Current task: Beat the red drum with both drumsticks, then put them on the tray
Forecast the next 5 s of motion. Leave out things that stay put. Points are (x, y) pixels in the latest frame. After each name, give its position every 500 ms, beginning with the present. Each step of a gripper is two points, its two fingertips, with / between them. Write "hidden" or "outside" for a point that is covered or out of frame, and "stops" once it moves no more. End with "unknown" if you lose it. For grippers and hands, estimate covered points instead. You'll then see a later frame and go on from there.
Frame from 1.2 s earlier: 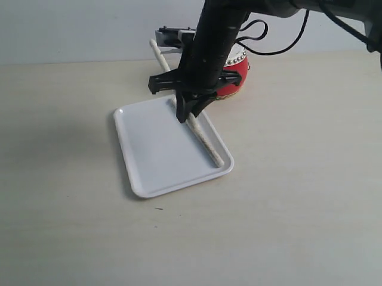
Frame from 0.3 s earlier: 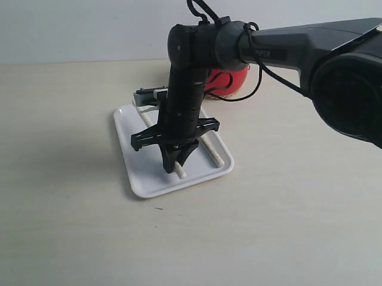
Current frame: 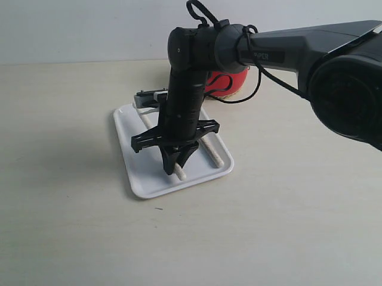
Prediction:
pale wooden drumstick: (159, 141) (150, 145) (146, 148) stops
robot's right gripper: (167, 174)/(175, 172) (162, 175)/(178, 171) (156, 134)/(175, 128) (177, 56)/(177, 56) outside outside stops

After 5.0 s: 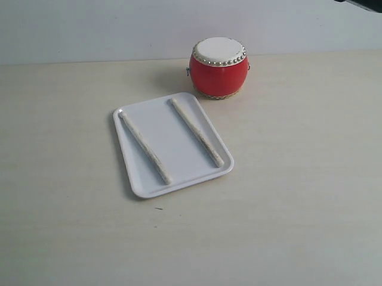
robot's right gripper: outside outside outside (380, 33)/(380, 33) outside outside outside stops

